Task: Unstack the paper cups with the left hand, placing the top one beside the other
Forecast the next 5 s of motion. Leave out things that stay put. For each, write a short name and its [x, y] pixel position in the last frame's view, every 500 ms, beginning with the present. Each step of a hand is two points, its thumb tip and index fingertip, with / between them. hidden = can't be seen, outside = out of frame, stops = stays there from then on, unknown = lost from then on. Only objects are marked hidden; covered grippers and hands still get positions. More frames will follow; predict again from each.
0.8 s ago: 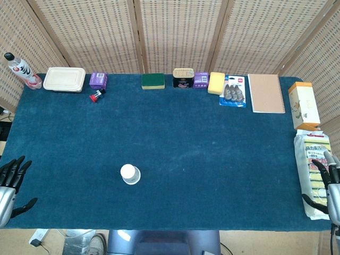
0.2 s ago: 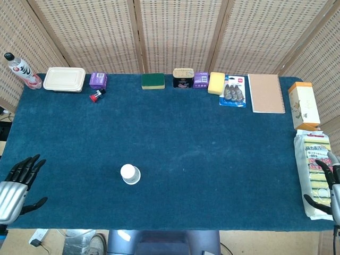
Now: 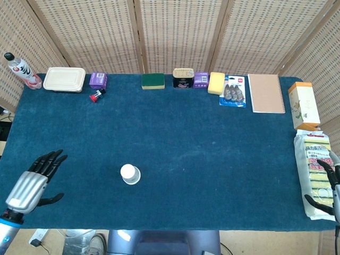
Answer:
white paper cup: [130, 174] [130, 174] [130, 174] [130, 174] [130, 174] [130, 174] [130, 174] [130, 173] [130, 172] [125, 164] [110, 161]
left robot hand: [63, 194]/[67, 156] [94, 183]/[106, 155] [112, 182]/[124, 156] [125, 181]/[137, 158] [124, 181]/[135, 159] [123, 180]/[132, 161] [123, 180]/[131, 162] [123, 179]/[130, 163] [123, 178]/[131, 162] [117, 171]/[123, 154] [101, 168]/[106, 151]
right robot hand: [305, 196]/[318, 160] [307, 197]/[320, 161] [310, 196]/[325, 161] [312, 196]/[328, 160] [311, 196]/[327, 160] [311, 196]/[326, 160] [310, 197]/[325, 160] [310, 197]/[324, 160] [310, 197]/[324, 160] [308, 198]/[322, 161] [305, 198]/[318, 162]

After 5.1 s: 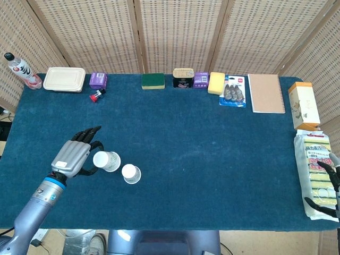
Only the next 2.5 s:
white paper cup: [107, 161] [103, 170] [107, 171] [110, 171] stops
left robot hand: [98, 168]/[103, 150] [96, 175]/[99, 159] [99, 176]/[104, 160] [103, 175]/[108, 160] [105, 176]/[112, 157] [98, 175]/[107, 140]

